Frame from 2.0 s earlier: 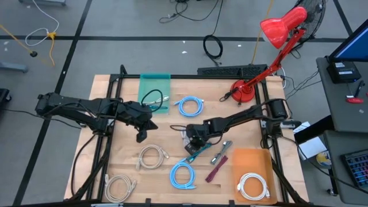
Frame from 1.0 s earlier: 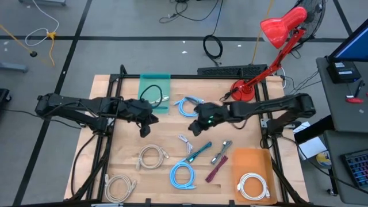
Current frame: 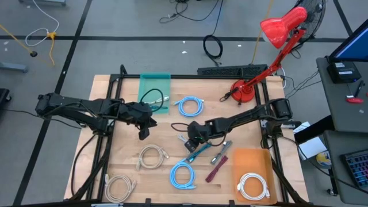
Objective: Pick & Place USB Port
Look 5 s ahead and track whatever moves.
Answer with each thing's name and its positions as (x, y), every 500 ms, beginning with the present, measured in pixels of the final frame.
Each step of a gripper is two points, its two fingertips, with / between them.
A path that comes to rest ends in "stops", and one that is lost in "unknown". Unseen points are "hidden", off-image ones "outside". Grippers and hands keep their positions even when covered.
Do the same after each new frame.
bundled white USB cable: (186, 144) (186, 144) (185, 145) (183, 143) (183, 123) (182, 108) (181, 110) (181, 105) (181, 100) (181, 107) (181, 111)
robot's left gripper: (157, 123)/(157, 125) (157, 123)/(157, 125) (157, 123)/(157, 125) (157, 124)/(157, 126) (163, 119)/(163, 121) (172, 106)/(172, 108) (180, 108)/(178, 109) (180, 108)/(178, 110) (181, 102)/(178, 108) stops
robot's right gripper: (189, 143)/(193, 140) (185, 145)/(188, 142) (182, 149)/(186, 146) (186, 147)/(186, 147) (184, 120)/(184, 120) (186, 105)/(186, 105) (182, 110)/(182, 110) (182, 103)/(182, 103) (182, 103)/(182, 103) (183, 112)/(183, 112) (182, 112)/(182, 112)

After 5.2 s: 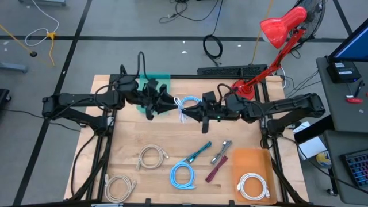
bundled white USB cable: (181, 110) (173, 112) (173, 110) (165, 104) (157, 98) (156, 95) (156, 95) (157, 96) stops
robot's left gripper: (180, 102)/(178, 107) (180, 104)/(177, 109) (177, 105)/(177, 105) (161, 92)/(161, 92) (156, 86)/(156, 87) (159, 92)/(159, 92) (158, 92)/(158, 93) (157, 90)/(157, 93) (159, 89)/(160, 93) (159, 94)/(159, 94) (162, 91)/(162, 91)
robot's right gripper: (182, 110)/(182, 110) (173, 114)/(173, 114) (174, 114)/(174, 113) (176, 122)/(175, 117) (179, 127)/(177, 122) (201, 120)/(199, 114) (206, 115)/(205, 109) stops

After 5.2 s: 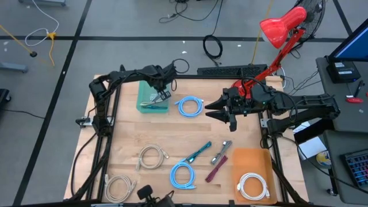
robot's left gripper: (161, 88)/(161, 88) (161, 88)/(161, 88) (162, 94)/(162, 94) (162, 93)/(162, 93) (166, 82)/(166, 82) (177, 101)/(177, 101) (177, 126)/(177, 126) (174, 130)/(174, 130) (172, 132)/(172, 132) stops
robot's right gripper: (206, 113)/(205, 108) (206, 113)/(205, 108) (206, 116)/(205, 110) (206, 117)/(205, 111) (206, 118)/(206, 113) (210, 115)/(211, 110) (206, 117)/(208, 113) (198, 108)/(201, 105) (196, 107)/(199, 102) (192, 99)/(196, 92) (195, 105)/(200, 99)

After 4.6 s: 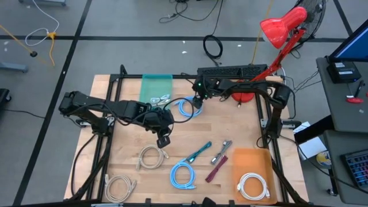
coiled blue cable: (190, 106) (190, 106) (195, 112) (210, 117) (227, 138) (245, 164) (253, 171) (252, 167) (248, 164) stops
robot's left gripper: (171, 132)/(171, 132) (171, 133)/(171, 133) (171, 133)/(171, 133) (171, 133)/(171, 133) (169, 140)/(169, 140) (164, 154)/(164, 154) (163, 156)/(163, 156) (165, 157)/(165, 158) (167, 153)/(167, 154) stops
robot's right gripper: (193, 99)/(197, 92) (196, 106)/(200, 100) (200, 107)/(201, 106) (212, 106)/(213, 105) (238, 140)/(239, 139) (263, 168)/(265, 167) (267, 159)/(269, 158) (262, 163)/(264, 162) (260, 155)/(262, 154) (258, 156)/(262, 155) (254, 155)/(259, 153)

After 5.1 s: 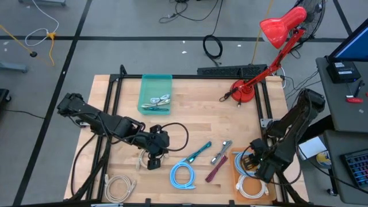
coiled blue cable: (247, 164) (247, 164) (249, 161) (250, 157) (250, 153) (249, 150) stops
orange tray: (252, 175) (252, 175) (253, 173) (253, 169) (253, 164) (252, 161) stops
coiled white cable: (252, 185) (252, 185) (252, 183) (252, 179) (252, 175) (252, 172) stops
robot's left gripper: (168, 153)/(168, 153) (168, 154)/(168, 154) (167, 156)/(167, 156) (166, 157)/(166, 157) (166, 157)/(166, 157) (166, 157)/(166, 157) (170, 158)/(170, 158) (180, 151)/(180, 152) (185, 128)/(185, 128) (183, 118)/(183, 118) (190, 128)/(190, 128)
robot's right gripper: (251, 157)/(255, 156) (248, 179)/(250, 178) (248, 178)/(248, 178) (250, 168)/(250, 168) (254, 161)/(254, 161) (251, 164)/(251, 164) (235, 157)/(235, 157) (214, 147)/(214, 147) (221, 122)/(221, 122) (220, 117)/(220, 117) (220, 121)/(220, 121)

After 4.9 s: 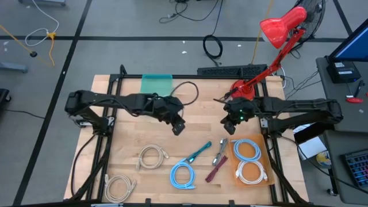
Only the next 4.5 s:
bundled teal USB cable: (199, 152) (199, 152) (199, 152) (198, 151) (198, 149) (197, 144) (195, 137) (195, 134) stops
robot's left gripper: (185, 122)/(186, 122) (192, 144)/(192, 144) (196, 148)/(195, 153) (193, 150)/(194, 158) (189, 149)/(190, 156) (185, 143)/(185, 143) (188, 121)/(188, 121) (191, 120)/(192, 122) (190, 132)/(190, 141) (190, 128)/(190, 137)
robot's right gripper: (220, 122)/(220, 122) (230, 111)/(230, 111) (234, 111)/(234, 111) stops

